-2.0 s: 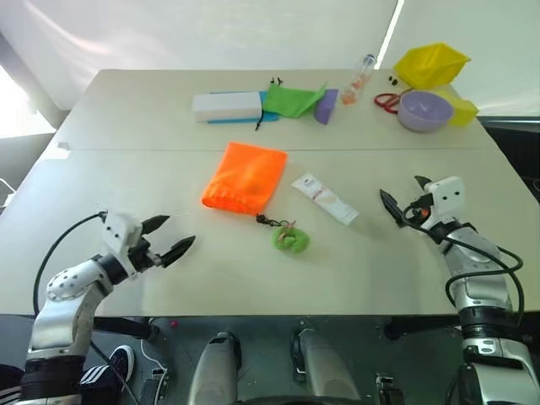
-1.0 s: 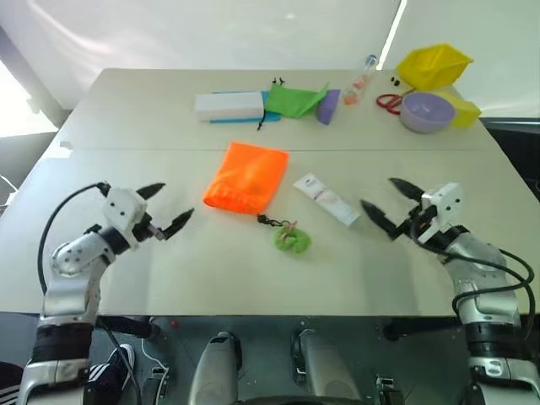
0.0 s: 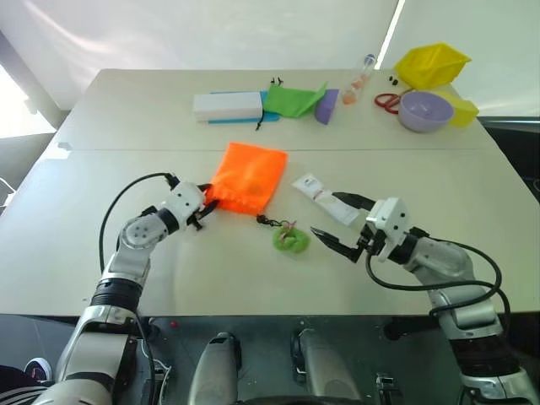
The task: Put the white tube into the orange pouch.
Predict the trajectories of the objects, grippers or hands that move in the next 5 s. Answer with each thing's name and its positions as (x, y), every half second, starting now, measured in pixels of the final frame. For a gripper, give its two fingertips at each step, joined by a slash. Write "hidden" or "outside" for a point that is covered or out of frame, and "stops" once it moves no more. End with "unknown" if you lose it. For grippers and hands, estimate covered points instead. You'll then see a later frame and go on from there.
orange drawstring pouch: (246, 178) (247, 184) (244, 192) (241, 192) (239, 191) (238, 191) (238, 190) (237, 190) (240, 187) (239, 186) (234, 184)
white tube: (326, 200) (326, 200) (326, 200) (326, 200) (326, 200) (322, 199) (275, 252) (262, 229) (262, 218) (256, 208) hidden
green fuzzy drawstring ring: (291, 239) (291, 239) (291, 239) (291, 239) (291, 239) (291, 239) (291, 238) (288, 228) (288, 219) (287, 213) hidden
left gripper: (213, 185)/(219, 200) (219, 210)/(221, 213) (227, 223)/(230, 226) (221, 216)/(226, 221) (217, 219)/(223, 222) (212, 211)/(217, 217) (214, 207)/(220, 213) (218, 208)/(226, 213) (231, 214)/(241, 217) stops
right gripper: (332, 193)/(310, 227) (337, 191)/(314, 223) (343, 194)/(320, 222) (354, 200)/(329, 220) (355, 207)/(332, 221) (354, 207)/(334, 220) (309, 255)/(293, 274) (295, 235)/(279, 251) (290, 225)/(273, 237) (278, 214)/(262, 225) (261, 204)/(250, 216)

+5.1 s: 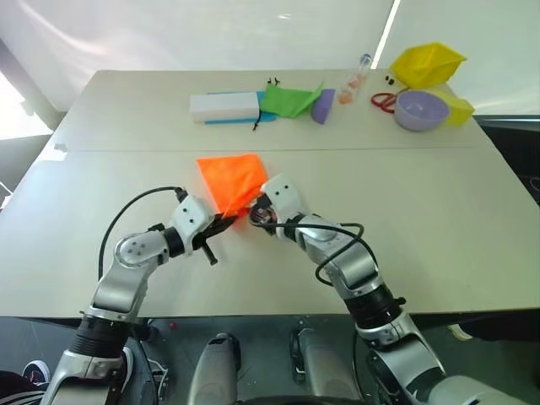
orange drawstring pouch: (233, 184) (229, 183) (231, 184) (230, 188) (227, 194) (227, 195) (227, 195) (229, 196) stops
white tube: hidden hidden (231, 189) (226, 192) (221, 201) (221, 201) (221, 202) hidden hidden hidden hidden
green fuzzy drawstring ring: hidden hidden hidden hidden (290, 218) (288, 214) (294, 214) (305, 222) (308, 216) stops
left gripper: (228, 213)/(238, 216) (224, 210)/(233, 213) (220, 209)/(231, 213) (211, 211)/(221, 214) (197, 220)/(206, 225) (195, 220)/(203, 228) (203, 214)/(214, 237) (229, 198)/(237, 227) (268, 200)/(275, 224) (274, 208)/(276, 230) (272, 216)/(273, 230)
right gripper: (259, 202)/(249, 214) (251, 196)/(237, 210) (252, 198)/(234, 217) (271, 203)/(254, 228) (297, 198)/(278, 222) (293, 209)/(280, 221) (303, 214)/(294, 222) (314, 222)/(304, 229) (316, 216)/(307, 223) stops

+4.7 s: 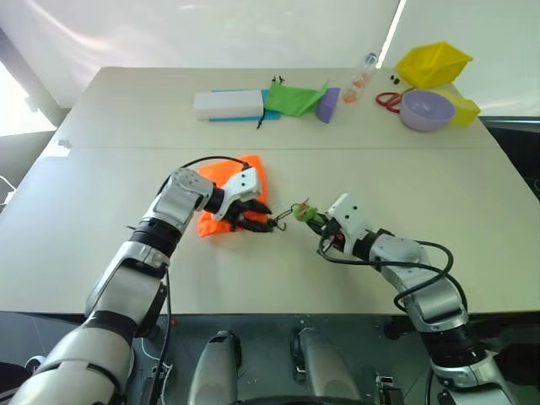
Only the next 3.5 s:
green fuzzy drawstring ring: (307, 213) (306, 213) (305, 214) (323, 210) (340, 207) (342, 208) (338, 212) (333, 216)
left gripper: (273, 213)/(273, 230) (272, 218)/(273, 230) (275, 221)/(277, 228) (257, 221)/(257, 229) (238, 222)/(238, 230) (211, 212)/(217, 223) (172, 198)/(189, 212) (134, 184)/(162, 201)
right gripper: (315, 214)/(305, 221) (314, 214)/(305, 221) (313, 214)/(304, 222) (331, 210)/(322, 217) (348, 205)/(340, 211) (348, 210)/(339, 223) (340, 220)/(328, 242) (332, 230)/(317, 262)

